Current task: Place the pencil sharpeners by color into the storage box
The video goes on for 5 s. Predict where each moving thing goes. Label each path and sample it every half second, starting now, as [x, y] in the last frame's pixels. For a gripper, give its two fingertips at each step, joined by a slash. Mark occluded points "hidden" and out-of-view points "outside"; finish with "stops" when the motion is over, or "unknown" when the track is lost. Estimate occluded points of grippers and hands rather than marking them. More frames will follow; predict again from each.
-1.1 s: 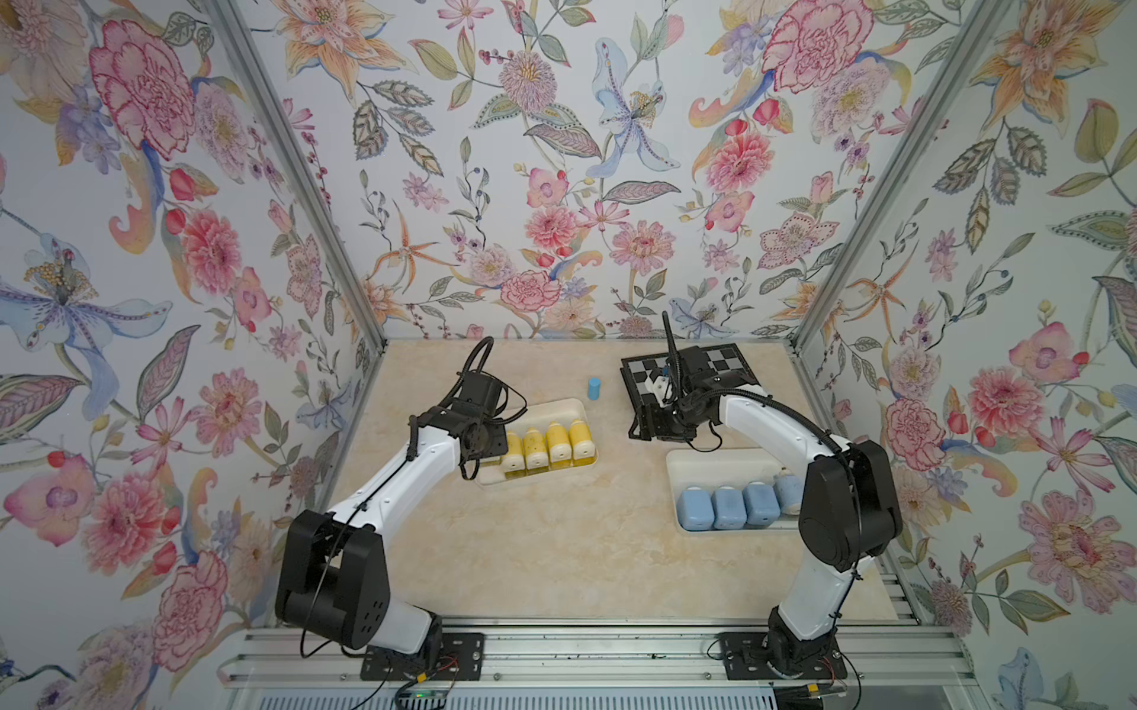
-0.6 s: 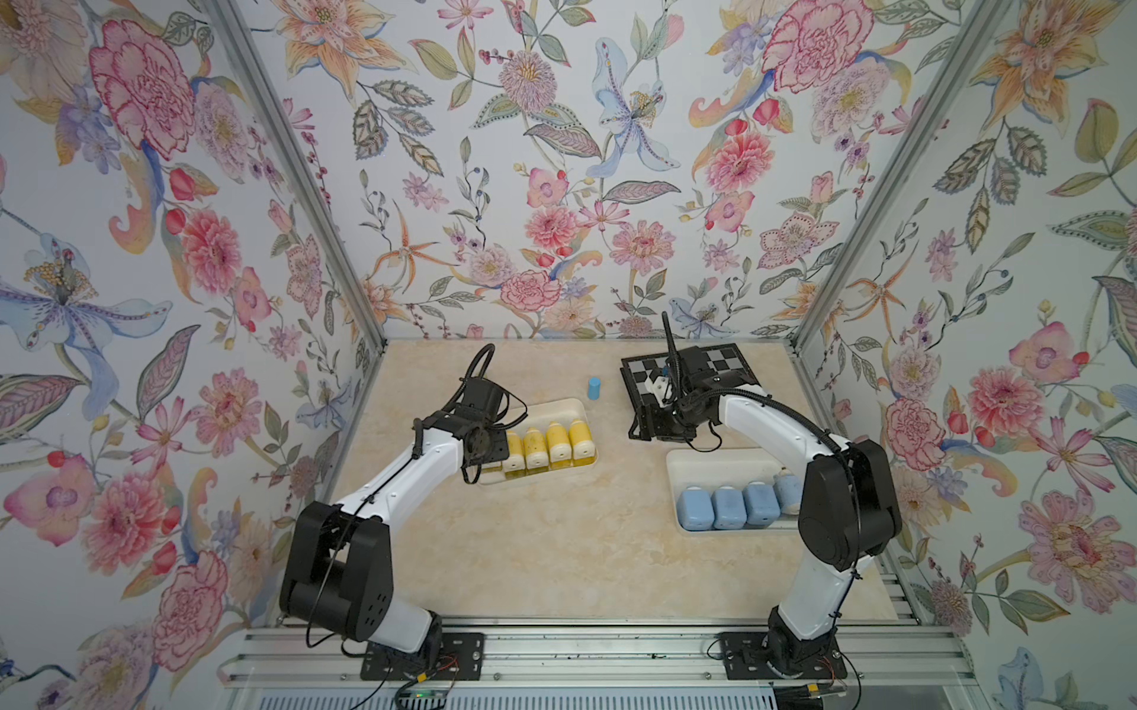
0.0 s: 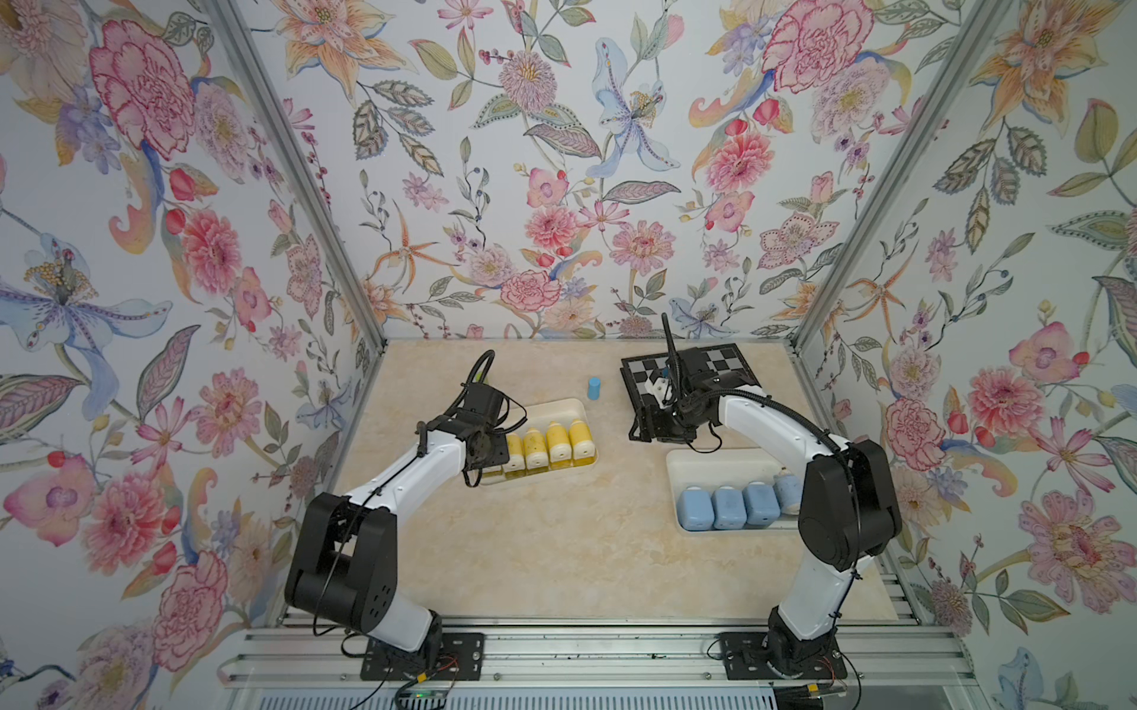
robot's left gripper: [478, 456]/[499, 452] [480, 461]/[500, 457] [480, 461]/[500, 456] [479, 461]/[501, 455] [478, 461]/[502, 455] [474, 447]/[499, 440] [454, 430]/[497, 418] [437, 426]/[484, 415] [398, 417]/[449, 407] [369, 429]/[419, 415] [387, 437]/[433, 426]
robot's right gripper: [630, 437]/[656, 438] [630, 437]/[656, 439] [630, 438]/[656, 439] [630, 438]/[656, 439] [630, 438]/[656, 439] [630, 438]/[656, 439] [632, 437]/[658, 438] [636, 429]/[673, 431] [658, 418]/[698, 420] [696, 406]/[738, 412] [710, 396]/[756, 396]

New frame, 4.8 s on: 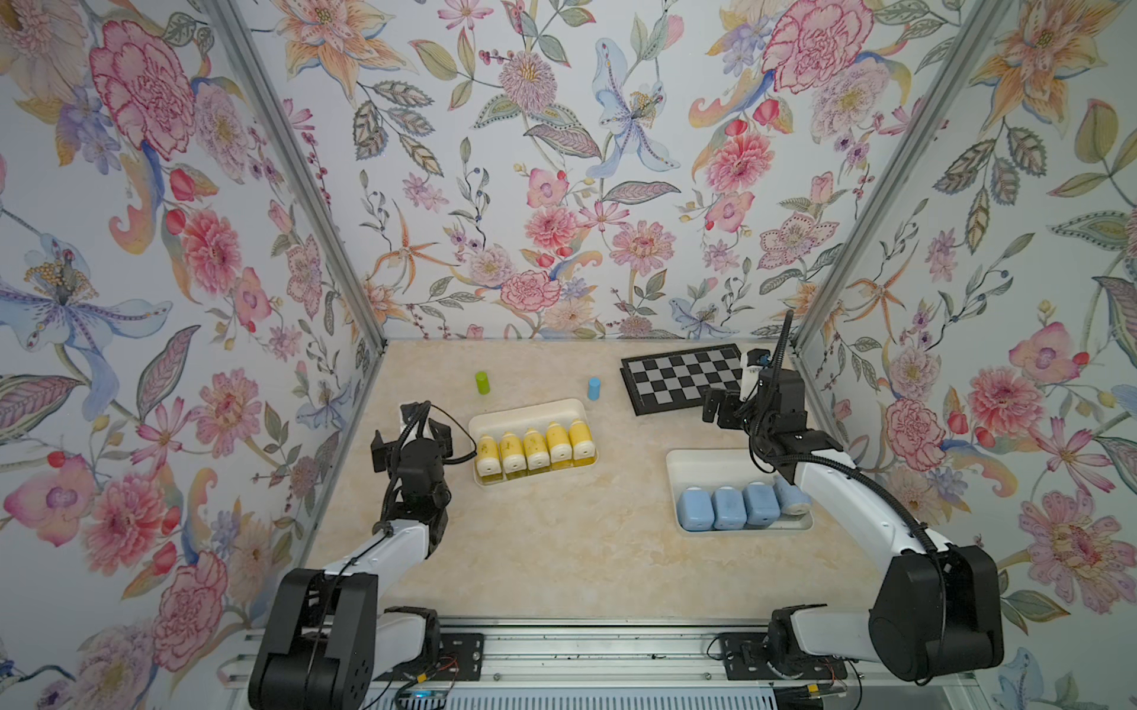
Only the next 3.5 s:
robot's left gripper: [381, 432]/[429, 421] [389, 440]/[435, 429] [390, 441]/[437, 430] [391, 457]/[438, 446] stops
robot's right gripper: [704, 394]/[748, 397] [718, 401]/[765, 401] [722, 427]/[767, 427] [722, 432]/[767, 432] stops

